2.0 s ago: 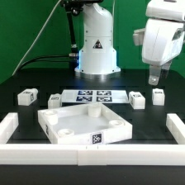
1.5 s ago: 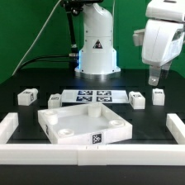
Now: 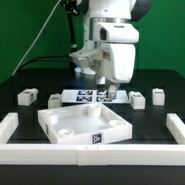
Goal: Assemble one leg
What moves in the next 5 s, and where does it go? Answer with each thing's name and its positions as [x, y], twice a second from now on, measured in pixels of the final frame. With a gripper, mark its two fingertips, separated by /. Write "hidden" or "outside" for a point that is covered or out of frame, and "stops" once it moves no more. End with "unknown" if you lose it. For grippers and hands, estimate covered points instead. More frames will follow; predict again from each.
white square tabletop: [83, 124] [83, 124] [83, 124] [83, 124] [83, 125] [83, 125] [89, 126] [104, 126] [126, 129] [136, 132] [138, 133]
gripper: [110, 98]/[100, 92] [102, 99]/[92, 92] [87, 107]/[77, 99] [85, 116]/[76, 106] [82, 113]/[78, 109] [80, 111]/[79, 110] [87, 111]/[86, 110] [106, 111]/[105, 111] [130, 112]/[129, 111] [137, 116]/[136, 115] [139, 116]/[138, 115]

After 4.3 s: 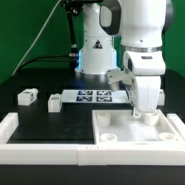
gripper: [135, 114]/[135, 113] [139, 116]/[138, 115] [140, 120]/[137, 113] [141, 122]/[136, 110] [144, 102]/[144, 93] [144, 96]/[148, 88] [137, 93]/[156, 89] [145, 91]/[171, 90] [146, 90]/[171, 90] [146, 91]/[170, 92] [147, 88]/[170, 88]

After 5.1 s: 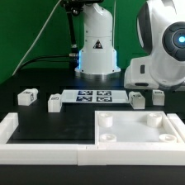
white table leg: [158, 97] [158, 97] [158, 97] [160, 97] [160, 97] [163, 82] [166, 78] [168, 80] [167, 79] [160, 79] [164, 81]
gripper: [148, 90]/[171, 90] [149, 92]/[171, 93] [148, 94]/[171, 95] [155, 94]/[165, 95] [155, 94]/[165, 95] [157, 78]/[168, 79] [161, 77]/[172, 77] [158, 78]/[170, 78] [160, 76]/[172, 75] [154, 76]/[166, 75] [152, 79]/[165, 77]

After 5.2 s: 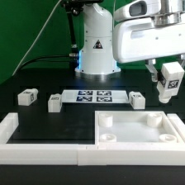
white table leg: [170, 82] [167, 87] [165, 93] [162, 99] [164, 104] [167, 111] [170, 115] [172, 119] [171, 121] stops
gripper: [160, 80]/[173, 77] [159, 82]/[172, 80] [156, 91]/[170, 90] [153, 96]/[168, 95] [152, 102]/[166, 100] [157, 106]/[172, 105] [162, 111]/[176, 109] [161, 116]/[175, 115] [158, 121]/[176, 119] [151, 122]/[182, 119] [150, 109]/[182, 106]

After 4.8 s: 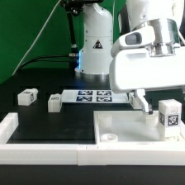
gripper: [152, 113]/[183, 109] [151, 110]/[183, 106] [150, 110]/[182, 103] [148, 112]/[181, 105] [156, 111]/[176, 107] [159, 110]/[175, 108] [162, 108]/[177, 109] [166, 107]/[177, 111] [157, 108]/outside [155, 115]/outside [155, 117]/outside

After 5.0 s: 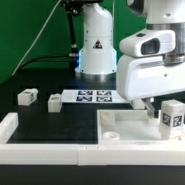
gripper: [155, 117]/outside [164, 115]/[178, 112] [164, 114]/[181, 115] [169, 113]/[181, 117] [167, 111]/outside [159, 114]/outside [157, 116]/outside [163, 116]/[183, 114] [164, 115]/[180, 115] [167, 114]/[180, 118] [171, 114]/[181, 119]

